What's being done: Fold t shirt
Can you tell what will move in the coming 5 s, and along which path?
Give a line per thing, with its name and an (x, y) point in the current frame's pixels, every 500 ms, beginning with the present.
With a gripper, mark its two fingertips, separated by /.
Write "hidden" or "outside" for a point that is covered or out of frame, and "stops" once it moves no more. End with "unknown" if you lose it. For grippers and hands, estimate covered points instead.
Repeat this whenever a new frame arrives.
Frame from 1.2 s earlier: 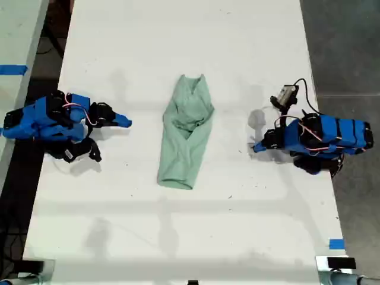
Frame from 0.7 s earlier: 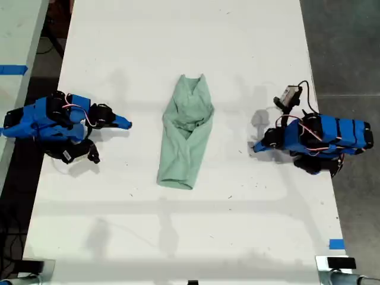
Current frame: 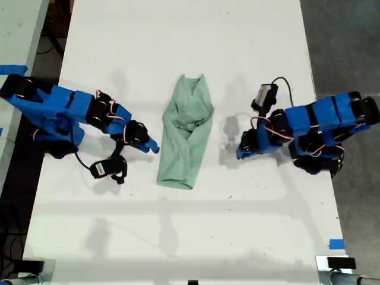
green t-shirt: (186, 132) (185, 133) (184, 137) (185, 141) (190, 136) (195, 130) (197, 128) stops
robot's left gripper: (152, 151)/(156, 151) (159, 168)/(170, 170) (168, 183)/(169, 183) (166, 193)/(166, 193) (175, 184)/(175, 184) (188, 110)/(193, 109) (174, 79)/(184, 74) (126, 61)/(126, 61) (124, 144)/(124, 144) (129, 144)/(129, 144) (129, 144)/(130, 144)
robot's right gripper: (239, 153)/(240, 153) (199, 171)/(212, 170) (199, 174)/(211, 173) (200, 187)/(201, 186) (188, 172)/(189, 172) (212, 116)/(214, 116) (241, 94)/(254, 99) (252, 114)/(254, 115) (256, 153)/(257, 153) stops

